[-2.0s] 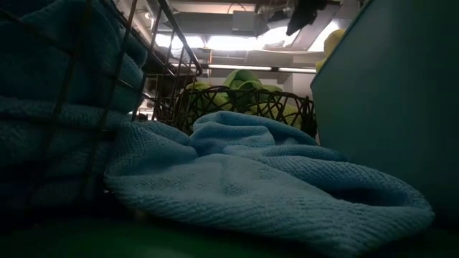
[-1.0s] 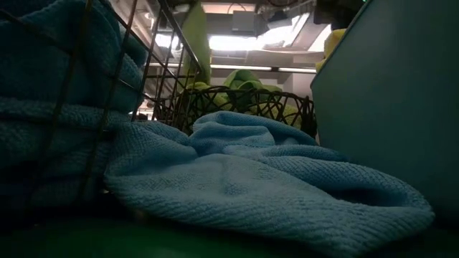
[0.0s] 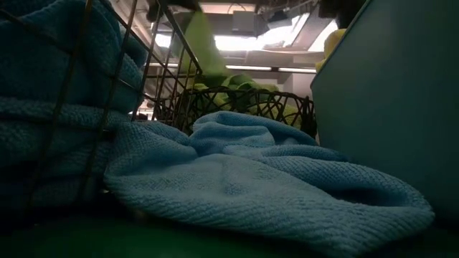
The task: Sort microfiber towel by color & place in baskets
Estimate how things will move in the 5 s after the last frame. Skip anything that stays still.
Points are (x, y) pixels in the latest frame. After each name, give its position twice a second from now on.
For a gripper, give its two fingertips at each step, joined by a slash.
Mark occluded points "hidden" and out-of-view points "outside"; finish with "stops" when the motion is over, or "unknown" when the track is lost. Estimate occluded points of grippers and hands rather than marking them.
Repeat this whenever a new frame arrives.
green towel 1: (203, 54) (205, 87) (205, 100) (205, 100) (205, 100) (204, 96) stops
left gripper: (195, 14)/(202, 12) (201, 76)/(224, 80) (188, 99)/(207, 100) (188, 99)/(207, 100) (187, 99)/(208, 100) (179, 75)/(209, 78) (179, 68)/(210, 70) (179, 66)/(210, 69) (179, 62)/(213, 66) (181, 58)/(220, 62) (186, 53)/(231, 57)

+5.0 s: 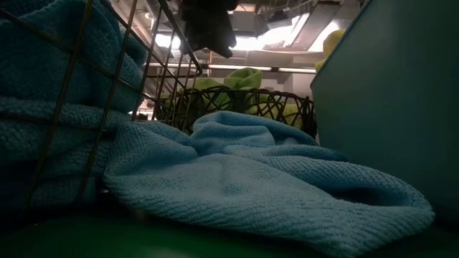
green towel 1: (204, 95) (204, 95) (204, 95) (204, 95) (204, 96) (204, 97) (203, 101) (201, 106) stops
green towel 2: hidden hidden (339, 22) (303, 39) (267, 55) (245, 77) (248, 93) (248, 101) stops
left gripper: (186, 53)/(231, 57) (193, 50)/(238, 53) (194, 49)/(240, 51) outside outside outside outside outside outside outside outside
right gripper: outside outside outside outside outside (231, 53)/(237, 54) (223, 96)/(230, 97) (224, 116)/(231, 117) stops

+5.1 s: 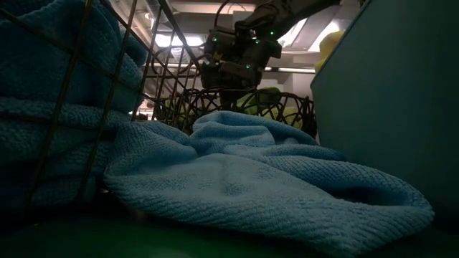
yellow towel: hidden hidden hidden hidden hidden hidden hidden hidden (153, 30) (157, 41) (162, 52)
blue towel: (258, 182) (258, 182) (260, 183) (265, 184) (267, 184) stops
right gripper: (224, 116)/(231, 117) (224, 116)/(231, 117) (224, 116)/(231, 117) (224, 116)/(231, 117) (224, 116)/(231, 116) (225, 115)/(232, 115) (226, 98)/(233, 100) (223, 72)/(228, 75) (210, 46)/(216, 47) (214, 32)/(220, 34) (221, 24)/(227, 27)

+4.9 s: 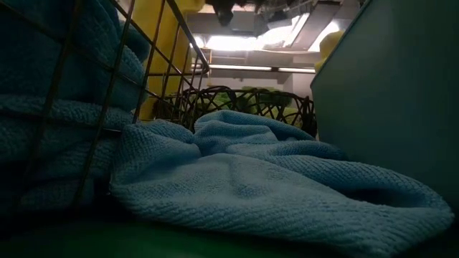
yellow towel: (162, 52) (162, 52) (159, 50) (156, 44) (160, 49) (202, 42) hidden hidden (350, 11) (344, 15) (360, 21)

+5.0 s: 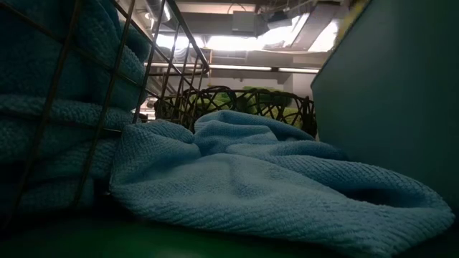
yellow towel: (360, 21) hidden hidden hidden hidden hidden hidden hidden hidden hidden (355, 37)
blue towel: (268, 185) (268, 185) (268, 185) (268, 185) (268, 185) (268, 185) (268, 185) (274, 187) (278, 188) stops

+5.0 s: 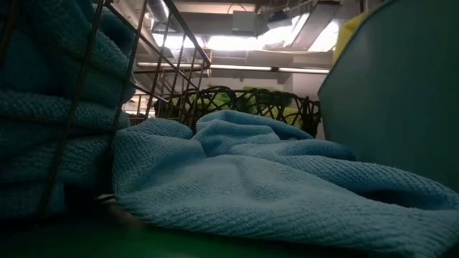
yellow towel: (355, 37) hidden hidden (364, 23) (368, 19) (356, 35) (348, 48) stops
green towel 3: hidden hidden hidden hidden hidden hidden hidden hidden hidden (153, 47) (184, 31)

